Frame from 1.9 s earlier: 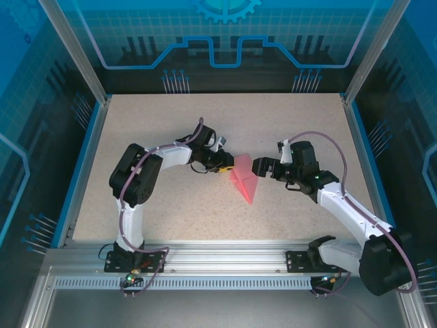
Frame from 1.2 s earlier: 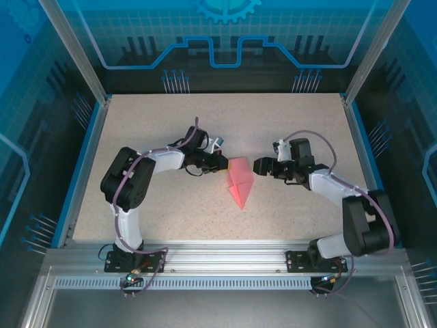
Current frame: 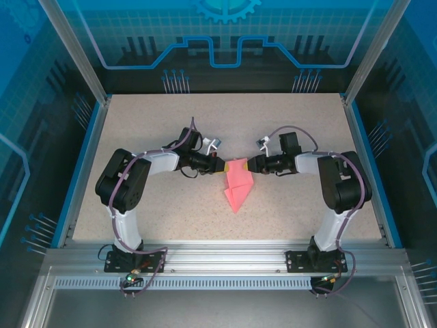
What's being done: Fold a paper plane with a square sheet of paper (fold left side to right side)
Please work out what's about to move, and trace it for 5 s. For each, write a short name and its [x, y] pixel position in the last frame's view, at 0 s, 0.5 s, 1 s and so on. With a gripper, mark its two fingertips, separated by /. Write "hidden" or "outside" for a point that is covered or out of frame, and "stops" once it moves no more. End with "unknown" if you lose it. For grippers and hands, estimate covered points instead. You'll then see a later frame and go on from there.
pink folded paper: [238, 182] [238, 184] [239, 180] [238, 179] [238, 178] [238, 177] [238, 176] [238, 175] [238, 173] stops
robot's left gripper: [227, 170]/[227, 170] [224, 171]/[227, 171] [235, 181]/[240, 184] [239, 190]/[246, 196] [233, 188]/[242, 196] [232, 188]/[238, 193] [236, 190]/[237, 191] [239, 187]/[240, 187] [239, 184]/[240, 184] [238, 181]/[239, 181] [237, 180]/[237, 179]
robot's right gripper: [244, 167]/[247, 168] [248, 168]/[248, 168] [248, 163]/[248, 163] [246, 162]/[246, 162] [246, 163]/[246, 163] [246, 164]/[246, 164] [245, 163]/[247, 164] [258, 155]/[269, 160] [255, 176]/[266, 180] [245, 174]/[254, 178] [241, 168]/[249, 174]

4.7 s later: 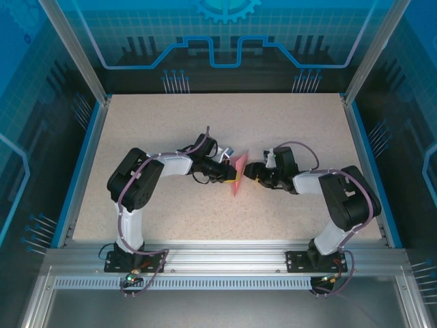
robot's left gripper: [237, 180]/[238, 180] [237, 179]/[237, 179] [236, 180]/[237, 179] [233, 182]/[237, 179] [225, 172]/[229, 169] [231, 170]/[235, 168] [234, 170]/[235, 169] [234, 169]/[234, 169] stops
robot's right gripper: [244, 172]/[252, 177] [239, 166]/[246, 172] [238, 165]/[244, 171] [238, 166]/[244, 171] [238, 166]/[244, 171] [238, 166]/[244, 171] [238, 166]/[244, 171] [238, 166]/[244, 171] [238, 166]/[244, 171] [240, 168]/[243, 170] [237, 160]/[240, 161]

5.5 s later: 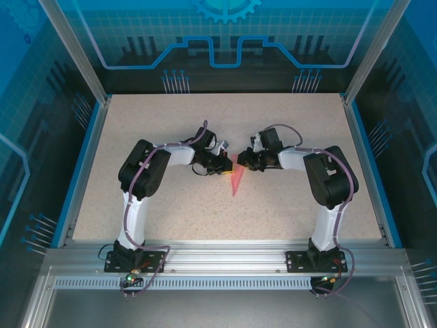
robot's left gripper: [233, 171]/[233, 171] [232, 171]/[233, 171] [226, 167]/[230, 166] [236, 180]/[239, 179] [235, 185]/[239, 183] [234, 188]/[236, 187] [233, 188]/[233, 188] [233, 188]/[233, 188] [233, 188]/[233, 188] [232, 188]/[232, 188] [227, 188]/[229, 187]
robot's right gripper: [237, 162]/[240, 164] [238, 165]/[241, 167] [239, 166]/[242, 167] [239, 166]/[242, 167] [239, 166]/[242, 167] [239, 166]/[242, 167] [239, 166]/[242, 167] [242, 162]/[245, 163] [236, 177]/[237, 178] stops

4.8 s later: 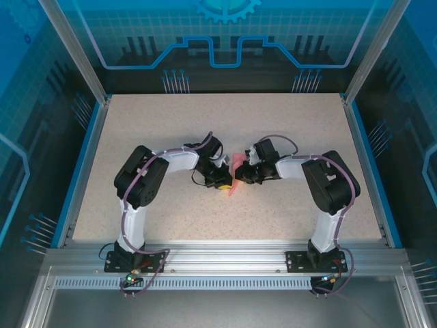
robot's right gripper: [235, 178]/[236, 179] [235, 178]/[236, 179] [235, 178]/[236, 179] [235, 178]/[236, 179] [235, 177]/[237, 177] [239, 171]/[240, 172] [245, 161]/[246, 162] [245, 158]/[246, 159] [252, 148]/[253, 148] [250, 151]/[251, 151] [234, 170]/[235, 171]

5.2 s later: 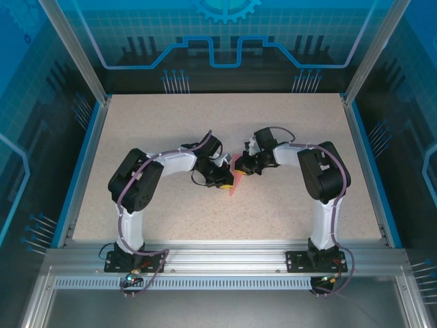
pink folded paper: [238, 170] [238, 171] [238, 171] [238, 171] [238, 171] [239, 170] [240, 170] [240, 170] [238, 172] [234, 177] [234, 179]
robot's left gripper: [233, 187]/[233, 187] [233, 191]/[234, 191] [233, 194]/[234, 194] [233, 195]/[234, 195] [232, 197]/[233, 197] [227, 199]/[228, 199] [208, 164]/[210, 163] [192, 155]/[198, 153] [182, 151]/[191, 148] [175, 149]/[186, 145] [173, 149]/[188, 144]
robot's right gripper: [234, 170]/[236, 171] [234, 170]/[236, 171] [235, 171]/[236, 171] [235, 171]/[236, 172] [235, 171]/[237, 172] [235, 168]/[238, 170] [238, 155]/[250, 158] [241, 173]/[248, 174] [239, 164]/[239, 164] [239, 182]/[239, 182] [246, 181]/[250, 182]

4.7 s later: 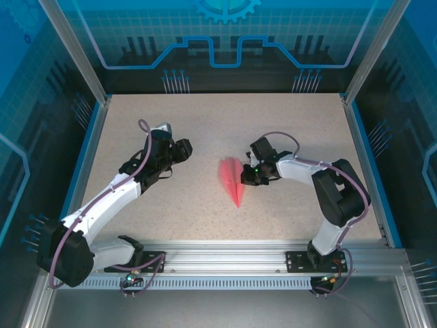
pink folded paper: [233, 179] [235, 179] [236, 178] [237, 176] [243, 164] [249, 152] [253, 143] [252, 145] stops
robot's left gripper: [175, 149]/[187, 144] [171, 150]/[190, 143] [173, 150]/[192, 143] [172, 150]/[192, 143] [172, 151]/[192, 144] [175, 148]/[196, 142] [176, 150]/[197, 145] [176, 150]/[197, 146] [177, 146]/[198, 142] [176, 144]/[198, 139] [168, 139]/[190, 134]
robot's right gripper: [243, 182]/[243, 182] [247, 179]/[255, 179] [236, 189]/[248, 187] [235, 190]/[243, 189] [237, 189]/[239, 189] [241, 162]/[242, 162] [251, 154]/[253, 154] [250, 157]/[253, 157] [250, 157]/[253, 157] [250, 155]/[255, 155] [258, 146]/[271, 146]

